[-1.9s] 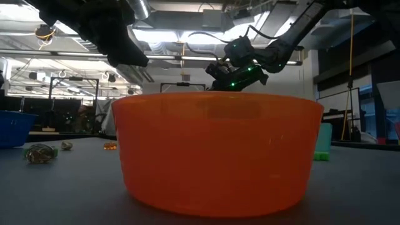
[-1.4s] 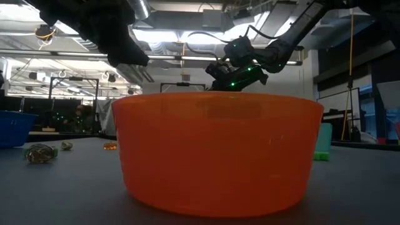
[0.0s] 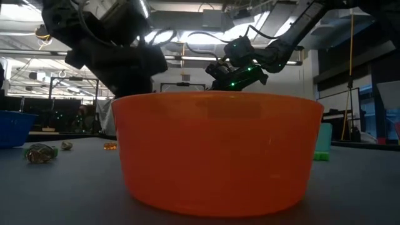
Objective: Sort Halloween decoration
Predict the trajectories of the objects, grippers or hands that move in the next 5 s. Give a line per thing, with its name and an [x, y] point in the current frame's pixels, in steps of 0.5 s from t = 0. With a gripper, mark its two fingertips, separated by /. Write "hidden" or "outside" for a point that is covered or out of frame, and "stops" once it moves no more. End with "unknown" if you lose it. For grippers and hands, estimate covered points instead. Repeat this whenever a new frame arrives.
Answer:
robot's left gripper: [170, 126]/[168, 123] [161, 141]/[159, 139] [159, 143]/[156, 141] [156, 153]/[153, 153] [155, 154]/[154, 154] [158, 152]/[157, 152] [161, 149]/[160, 149] [166, 145]/[166, 145] [168, 139]/[168, 138] [151, 93]/[150, 92] [145, 70]/[144, 68]
robot's right gripper: [196, 104]/[201, 100] [196, 104]/[201, 100] [196, 104]/[201, 100] [196, 104]/[201, 100] [196, 104]/[201, 100] [195, 104]/[200, 100] [192, 98]/[198, 94] [196, 96]/[201, 98] [191, 75]/[188, 86] [181, 89]/[178, 92] [181, 139]/[177, 136]

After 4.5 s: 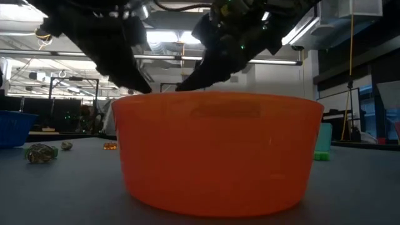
robot's left gripper: [151, 93]/[150, 92] [145, 70]/[144, 68] stops
robot's right gripper: [181, 89]/[178, 92] [181, 139]/[177, 136] [175, 152]/[173, 149] [175, 152]/[173, 150] [174, 151]/[173, 150] [158, 129]/[158, 129] [159, 126]/[159, 127] [162, 152]/[162, 150] [164, 154]/[164, 153] [165, 155]/[164, 154] [190, 130]/[189, 129]

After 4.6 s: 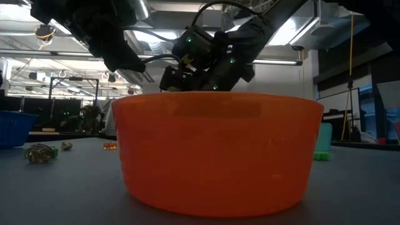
robot's left gripper: [145, 71]/[145, 68] [146, 70]/[145, 68] [145, 70]/[145, 68] [147, 71]/[146, 69] [146, 71]/[146, 69] [146, 72]/[146, 69] [152, 65]/[151, 59] [175, 31]/[176, 23] [220, 32]/[221, 26] [255, 55]/[257, 52] [252, 107]/[253, 107]
robot's right gripper: [165, 153]/[165, 152] [199, 123]/[197, 122] [252, 114]/[250, 113] [273, 116]/[273, 114] [277, 116]/[277, 115] [277, 116]/[277, 115] [277, 117]/[277, 114] [269, 102]/[270, 99] [276, 64]/[280, 64] [295, 57]/[299, 61] [297, 86]/[300, 91]

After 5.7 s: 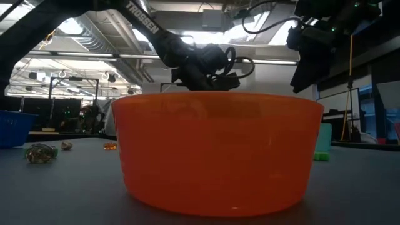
robot's left gripper: [240, 127]/[241, 127] [238, 135]/[239, 136] [238, 136]/[238, 137] [238, 138]/[238, 139] [240, 142]/[239, 145] [240, 143]/[239, 144] [240, 143]/[239, 144] [240, 143]/[239, 143] [240, 143]/[240, 143] [241, 127]/[241, 127] [215, 85]/[215, 85]

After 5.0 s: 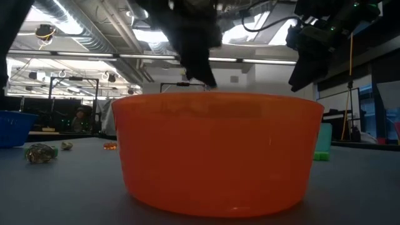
robot's left gripper: [215, 85]/[215, 85] [136, 56]/[136, 56] [39, 75]/[39, 75] outside outside outside outside [47, 77]/[51, 64] [68, 94]/[77, 84] [64, 120]/[77, 116] [57, 135]/[69, 134]

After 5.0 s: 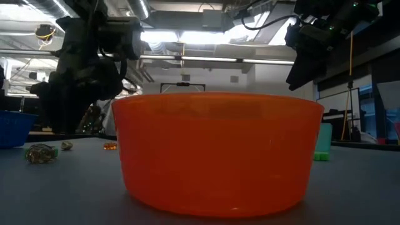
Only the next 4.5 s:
small foil-wrapped candy: [66, 146] [66, 146] [66, 146] [66, 146] [66, 146] [66, 146] [65, 146] [69, 144] [87, 128] [100, 110]
robot's left gripper: [57, 135]/[69, 134] [62, 144]/[75, 144] [56, 148]/[69, 149] [57, 148]/[70, 150] [58, 149]/[69, 150] [61, 149]/[68, 150] [64, 149]/[68, 150] [65, 149]/[68, 149] [89, 136]/[92, 136] [90, 93]/[92, 92]

